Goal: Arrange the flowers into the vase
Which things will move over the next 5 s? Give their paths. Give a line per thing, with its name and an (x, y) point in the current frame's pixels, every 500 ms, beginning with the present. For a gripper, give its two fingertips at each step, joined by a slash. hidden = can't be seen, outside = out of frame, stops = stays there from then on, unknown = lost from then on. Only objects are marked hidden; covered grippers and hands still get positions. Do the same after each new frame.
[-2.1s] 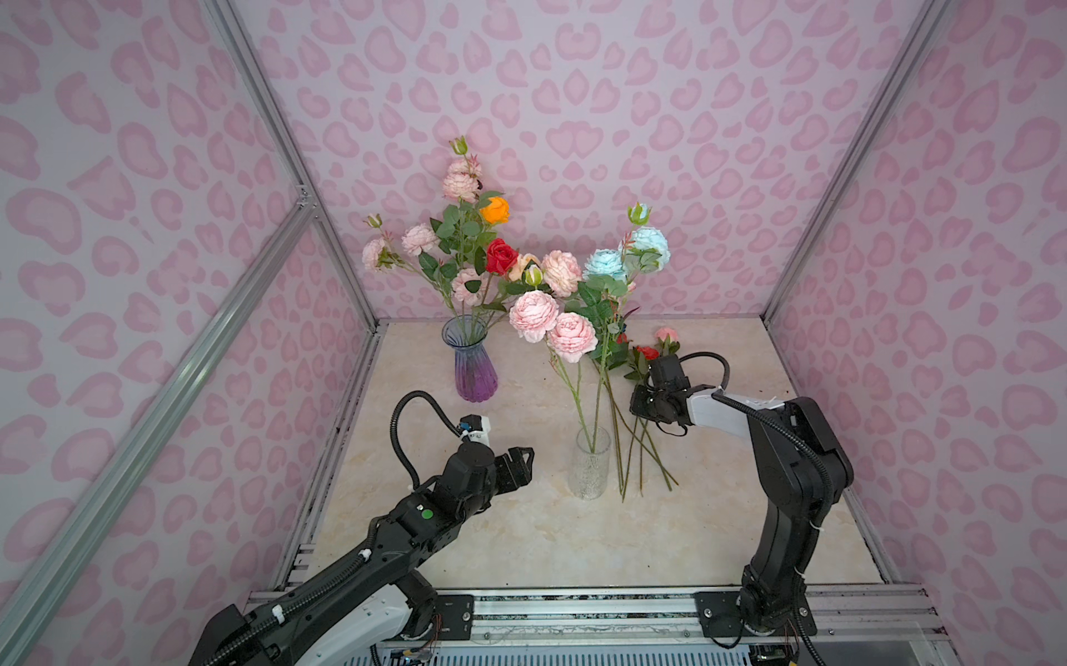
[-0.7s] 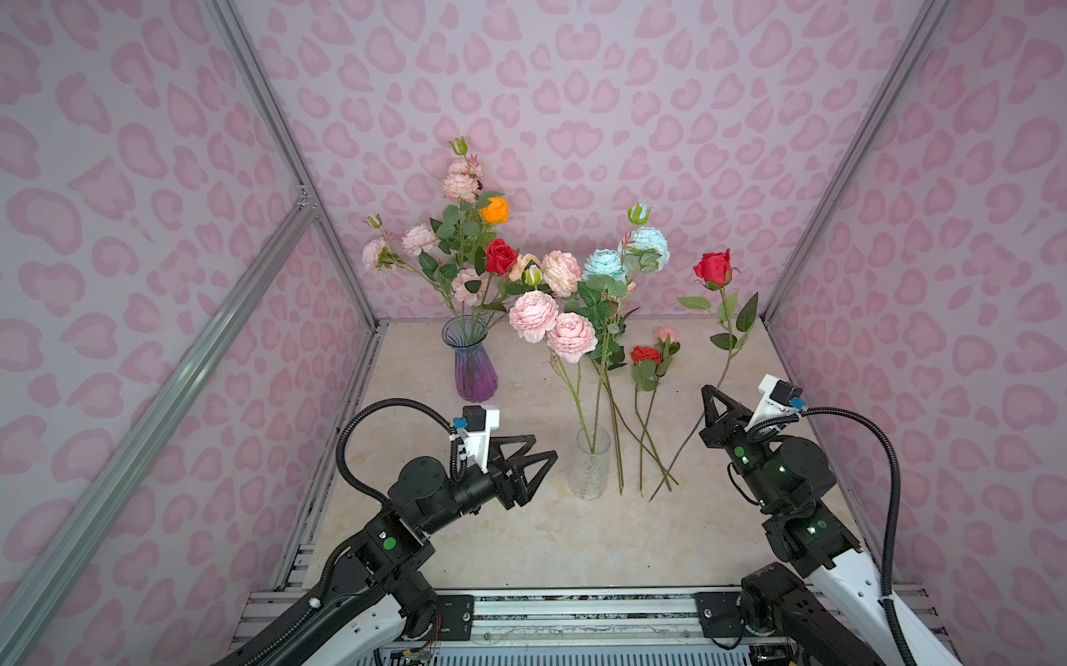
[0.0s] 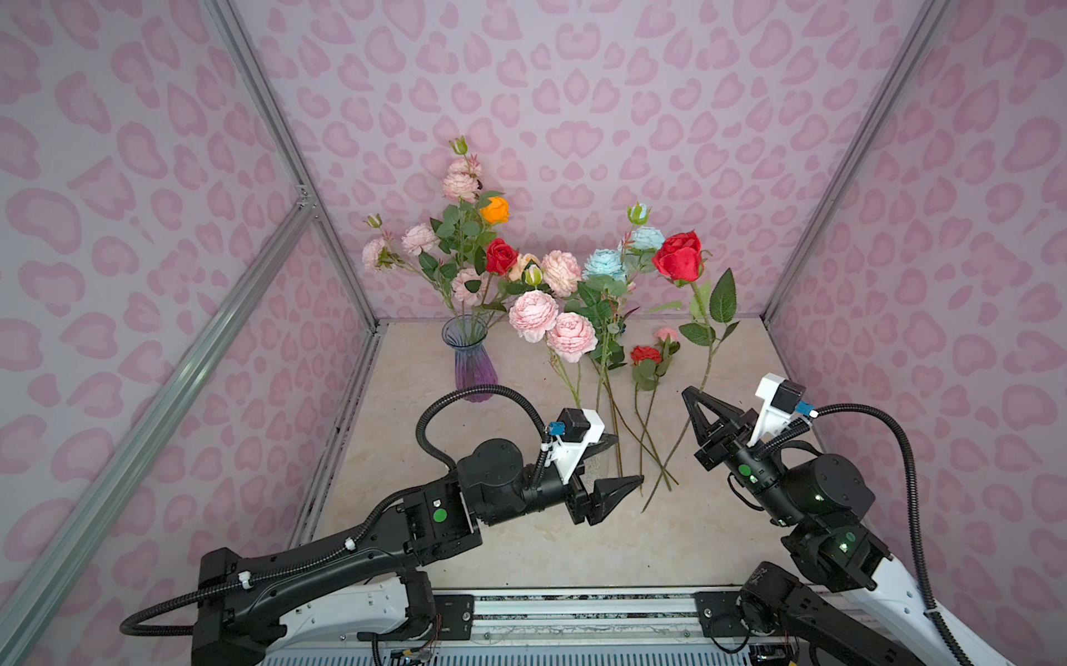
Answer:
large red rose: (700, 343) (659, 351) (647, 356) (632, 343) (636, 322) (620, 338) (607, 355) (621, 379) (657, 397) (661, 403) (663, 406)
robot's left gripper: (618, 440)/(642, 479) (639, 435)/(662, 469) (654, 433)/(655, 435) (633, 383)/(636, 385) (632, 372)/(634, 373) (623, 394)/(625, 395) (612, 410)/(617, 414) (599, 414)/(608, 420) (587, 411)/(597, 418) (571, 410)/(581, 417) (498, 431)/(528, 442)
robot's right gripper: (684, 390)/(685, 390) (653, 398)/(654, 397) (644, 405)/(645, 404) (704, 405)/(715, 395) (707, 408)/(722, 400) (696, 406)/(713, 399) (696, 400)/(713, 396) (689, 400)/(706, 395) (694, 391)/(712, 386) (745, 381)/(764, 377) (741, 404)/(756, 412)

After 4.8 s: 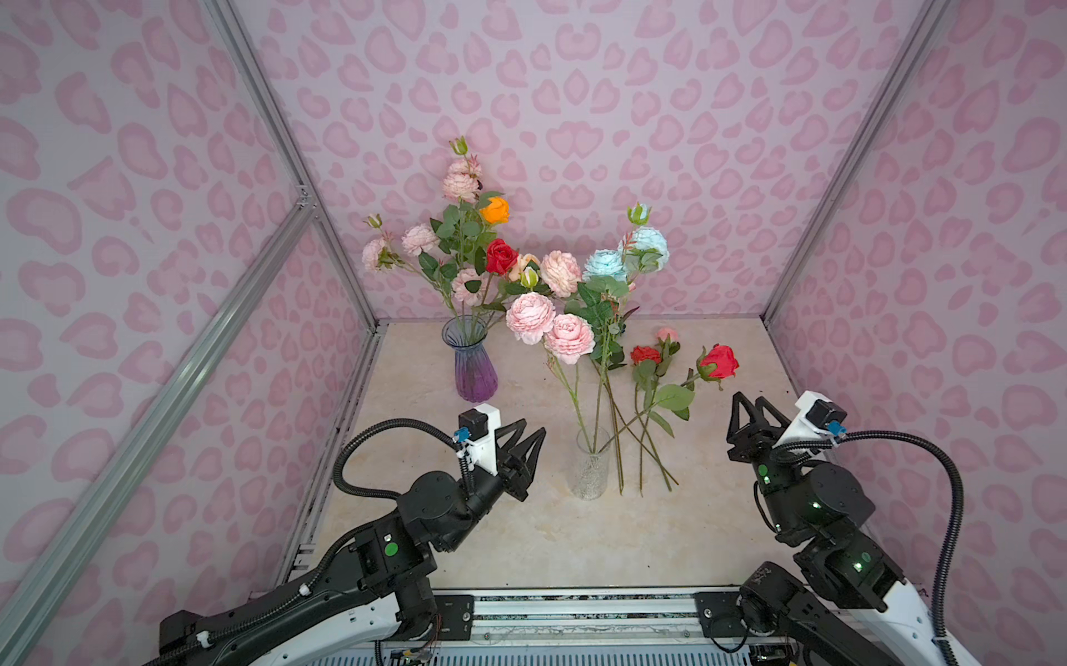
pink rose: (654, 393) (654, 393) (654, 393) (654, 393) (646, 393) (645, 390) (646, 405) (647, 420) (646, 418) (671, 397) (736, 349)
robot's left gripper: (526, 421)/(544, 430) (488, 442)/(524, 449) (497, 458)/(532, 461) (496, 461)/(531, 464) (492, 462)/(527, 465) (491, 462)/(526, 464) (494, 462)/(529, 465) (499, 461)/(534, 465) (500, 461)/(535, 464) (499, 461)/(534, 464) (498, 448)/(534, 453)
robot's right gripper: (737, 393)/(756, 398) (704, 416)/(712, 422) (645, 427)/(650, 430) (639, 430)/(646, 434) (641, 430)/(642, 431) (644, 427)/(645, 427) (651, 440)/(652, 441) (644, 465)/(651, 468) (637, 465)/(645, 468) (651, 462)/(651, 462) (701, 421)/(702, 421)

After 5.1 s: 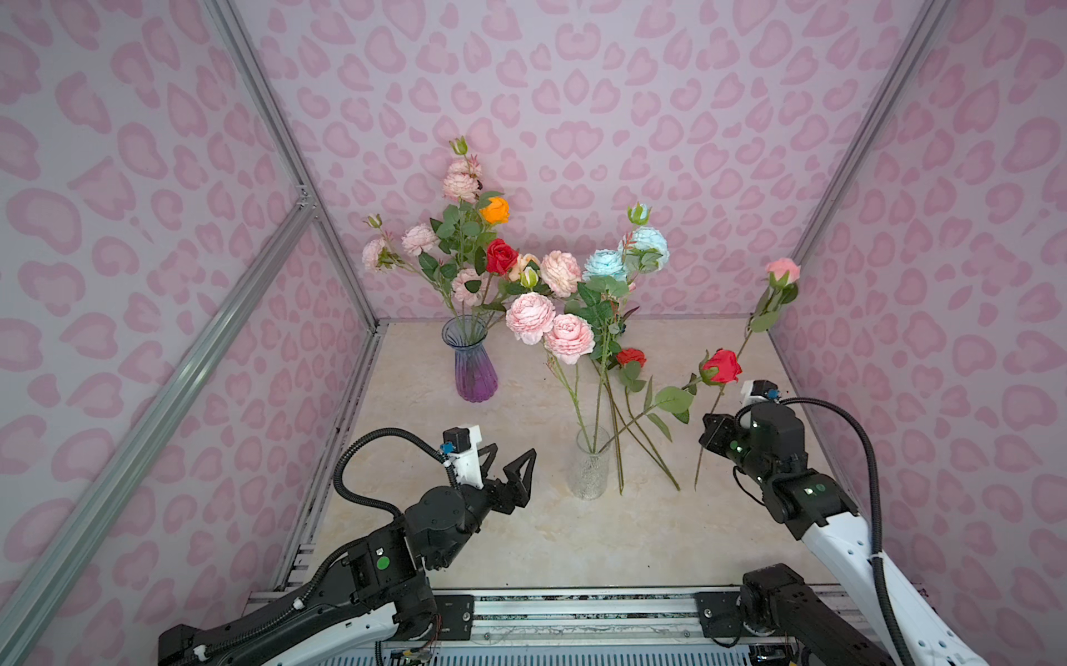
pink rose: (740, 346) (818, 290) (798, 277) (688, 284) (644, 293) (632, 302) (619, 311) (616, 347) (617, 371) stops
robot's left gripper: (498, 446)/(534, 452) (505, 413)/(543, 432) (583, 366)/(620, 400) (646, 333)/(682, 366) (655, 348)/(656, 348) (603, 328)/(604, 330) (605, 352)/(607, 353) (607, 385)/(608, 386) (592, 390)/(609, 400) (568, 396)/(585, 408) (509, 426)/(527, 435)
robot's right gripper: (706, 417)/(707, 417) (755, 398)/(755, 398) (730, 399)/(730, 398) (665, 414)/(665, 413) (641, 415)/(642, 414) (680, 427)/(701, 413) (691, 424)/(716, 415) (693, 421)/(718, 414) (693, 417)/(719, 410) (723, 411)/(741, 409) (715, 439)/(716, 439)

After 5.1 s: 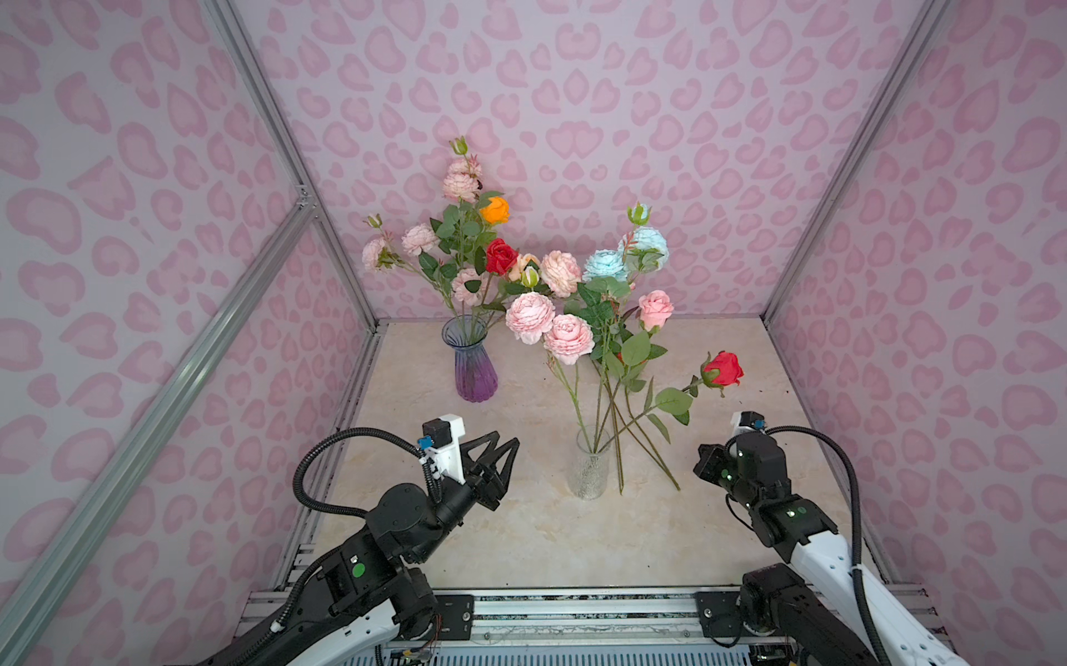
white rose: (619, 410) (619, 410) (619, 410) (619, 410) (623, 410) (662, 397) (742, 350) (768, 336) (692, 322) (633, 322) (606, 310)
robot's left gripper: (499, 434)/(518, 441) (495, 451)/(521, 454) (496, 451)/(522, 453) (493, 452)/(519, 454) (491, 449)/(517, 452) (492, 443)/(519, 446) (497, 417)/(527, 424) (542, 381)/(572, 398) (601, 357)/(630, 383) (631, 346)/(641, 355) (616, 336)/(619, 338)
robot's right gripper: (700, 447)/(701, 448) (646, 433)/(655, 434) (622, 430)/(631, 429) (623, 430)/(629, 429) (627, 425)/(627, 425) (654, 417)/(655, 417) (715, 404)/(716, 404) (726, 418)/(727, 418) (678, 411)/(678, 411) (621, 423)/(622, 422) (629, 433)/(650, 409)

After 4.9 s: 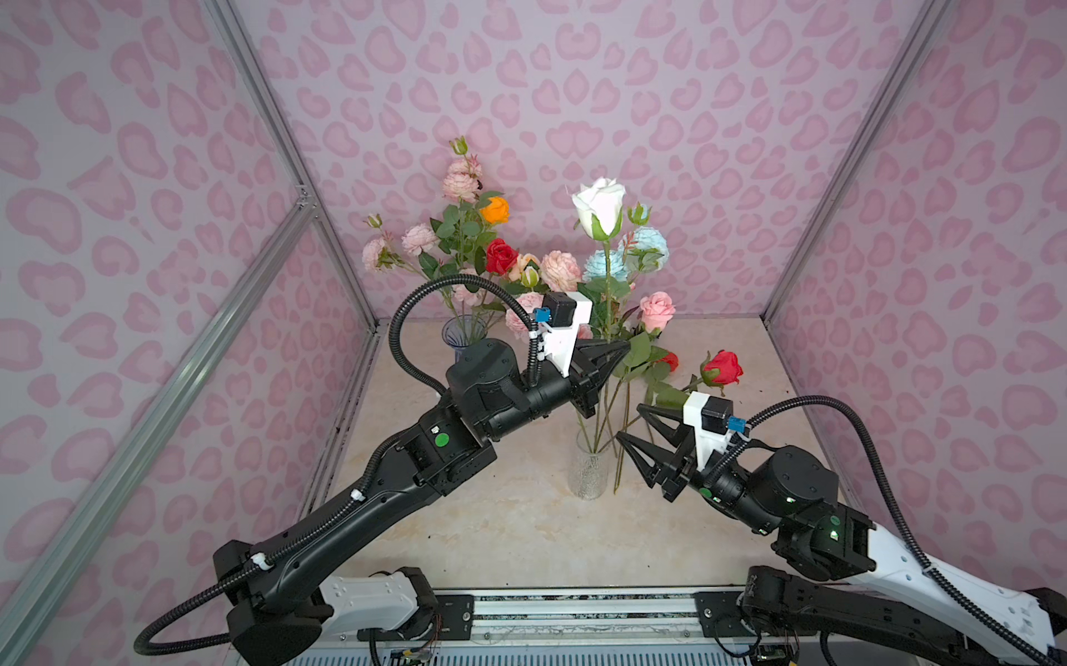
white rose: (607, 313) (602, 300) (612, 335) (611, 363) (610, 380) stops
dark blue rose: (629, 386) (629, 386) (629, 386) (629, 386) (629, 386) (629, 386) (629, 386) (629, 386) (629, 386) (630, 385) (659, 368)
robot's left gripper: (626, 342)/(628, 344) (608, 327)/(611, 328) (612, 360)/(614, 361) (604, 377)/(621, 390) (574, 383)/(594, 399) (517, 405)/(538, 416) (495, 440)/(516, 442) (489, 446)/(510, 447) stops
robot's right gripper: (619, 433)/(637, 408) (668, 429)/(692, 410) (678, 429)/(704, 414) (684, 431)/(710, 416) (717, 424)/(723, 422) (707, 441)/(708, 441) (666, 437)/(674, 440) (627, 428)/(634, 431) (618, 427)/(624, 429) (621, 432)/(621, 432) (636, 410)/(636, 410)

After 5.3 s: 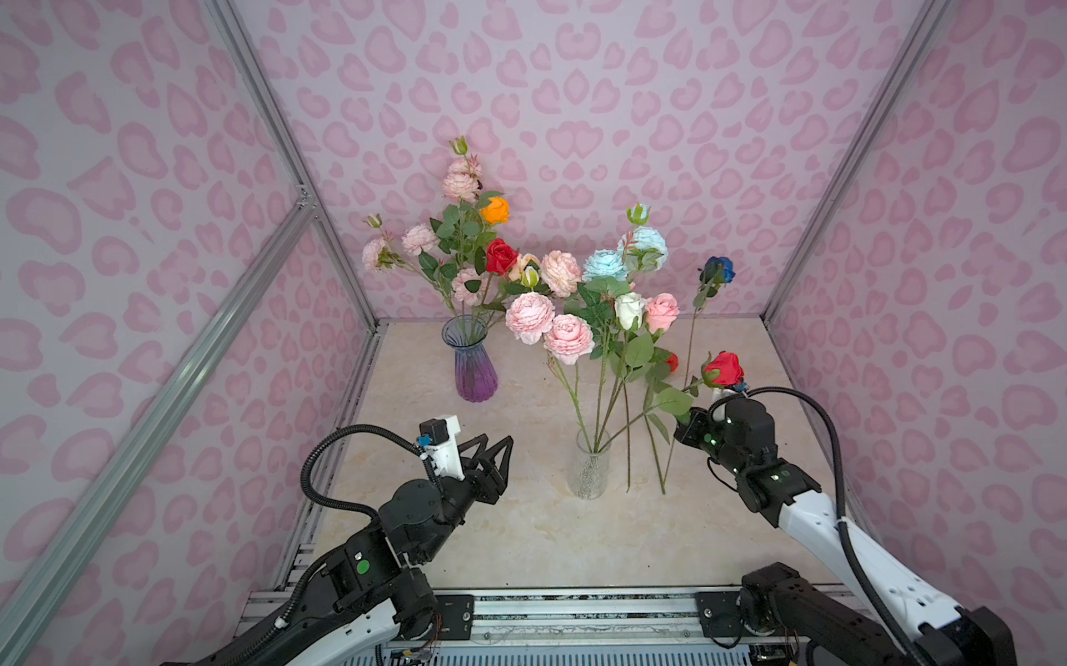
dark blue rose: (690, 350) (800, 295) (752, 275) (673, 271) (639, 258) (614, 242) (619, 276) (628, 318) (621, 370) (630, 370) (630, 370)
robot's left gripper: (488, 436)/(511, 439) (508, 409)/(533, 418) (572, 370)/(598, 390) (648, 334)/(671, 356) (661, 344)/(664, 347) (628, 330)/(629, 331) (610, 344)/(611, 346) (609, 375)/(610, 377) (587, 382)/(604, 395) (570, 382)/(589, 396) (523, 399)/(545, 414)
robot's right gripper: (675, 409)/(676, 410) (732, 413)/(733, 413) (713, 412)/(714, 411) (663, 418)/(663, 417) (651, 416)/(652, 415) (676, 424)/(697, 404) (683, 422)/(707, 405) (692, 422)/(718, 407) (698, 421)/(727, 409) (697, 429)/(705, 426) (685, 451)/(689, 451)

